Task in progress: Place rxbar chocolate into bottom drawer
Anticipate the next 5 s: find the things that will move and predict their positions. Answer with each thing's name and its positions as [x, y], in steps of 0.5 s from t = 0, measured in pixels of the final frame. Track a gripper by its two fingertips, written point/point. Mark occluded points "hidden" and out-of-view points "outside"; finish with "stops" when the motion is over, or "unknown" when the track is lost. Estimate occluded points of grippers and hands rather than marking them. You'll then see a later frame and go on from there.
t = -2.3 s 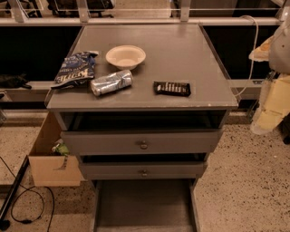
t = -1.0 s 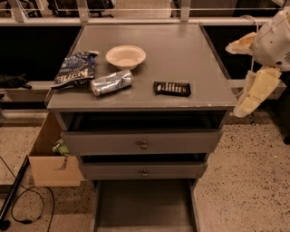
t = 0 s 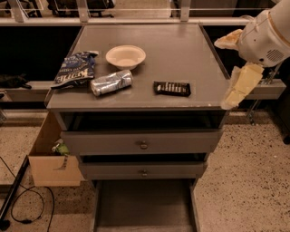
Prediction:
robot gripper with yellow fingers: [216, 44]/[224, 107] [204, 39]/[210, 96] [193, 37]/[199, 90] [191, 35]/[200, 86] [188, 39]/[197, 86] [186, 47]/[195, 91] [181, 53]/[192, 93] [178, 57]/[188, 95] [175, 62]/[184, 97] [176, 66]/[185, 102] [175, 72]/[182, 101]

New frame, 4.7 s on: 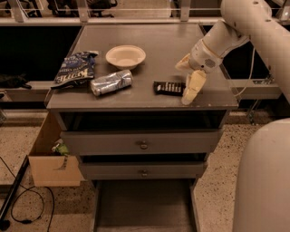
black rxbar chocolate bar: [172, 89] [172, 89] [172, 89] [171, 90] [171, 90] [177, 95] [179, 97] stops
robot gripper with yellow fingers: [176, 67]/[185, 103] [174, 76]/[180, 98] [174, 81]/[177, 94] [174, 81]/[177, 93] [174, 81]/[177, 93] [180, 73]/[183, 79] [188, 68]/[192, 72] [187, 69]/[191, 72] [187, 74]/[190, 77] [188, 59]/[196, 92] [188, 57]/[197, 98]

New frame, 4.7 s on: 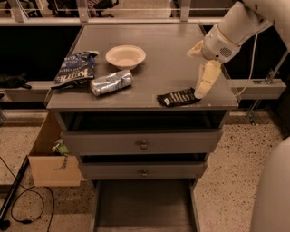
robot gripper with yellow fingers: [188, 54]/[198, 97] [188, 58]/[197, 99] [188, 62]/[196, 101] [188, 64]/[194, 102] [188, 70]/[196, 109] [189, 77]/[196, 115] [187, 80]/[193, 111] [186, 85]/[190, 106] [186, 89]/[190, 105] stops

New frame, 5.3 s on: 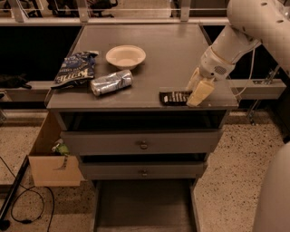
black rxbar chocolate bar: [179, 98] [205, 92] [217, 86] [214, 90] [215, 103] [214, 111] [213, 136] [210, 165] [210, 170] [202, 178] [194, 186]
robot gripper with yellow fingers: [186, 89]/[190, 105] [215, 81]/[219, 96] [226, 75]/[231, 91] [225, 78]/[229, 95] [227, 90]/[230, 109] [225, 98]/[229, 118] [224, 126]/[227, 145] [222, 153]/[225, 175] [222, 158]/[224, 180] [214, 167]/[215, 189] [205, 176]/[205, 198]

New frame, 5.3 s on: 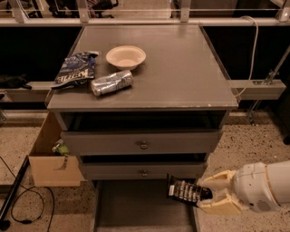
black rxbar chocolate bar: [189, 191] [180, 181] [177, 177] [172, 183] [167, 186] [160, 188] [152, 196] [150, 198] [148, 200] [145, 202] [143, 203]
robot gripper with yellow fingers: [199, 183]/[198, 204] [191, 174]/[189, 191] [188, 171]/[185, 187] [183, 177]/[180, 192] [177, 180]/[174, 194] [170, 183]/[167, 195] [162, 191]/[159, 203] [160, 193]/[156, 205] [157, 196]/[153, 207] [154, 197]/[151, 208] [151, 199]/[148, 210]

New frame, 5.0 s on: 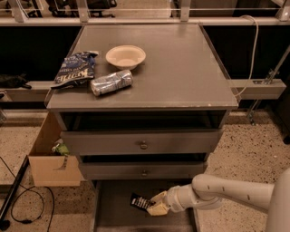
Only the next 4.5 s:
black rxbar chocolate bar: [143, 203] [140, 205] [138, 207] [136, 208] [136, 211] [137, 210] [138, 210] [140, 210] stops
robot gripper with yellow fingers: [151, 199]/[148, 210] [149, 201]/[145, 211] [146, 202]/[143, 213] [144, 204]/[141, 215] [143, 207]/[140, 217] [144, 206]/[141, 216] [145, 206]/[142, 216] [146, 207]/[143, 216] [146, 207]/[143, 216] [148, 204]/[143, 217]

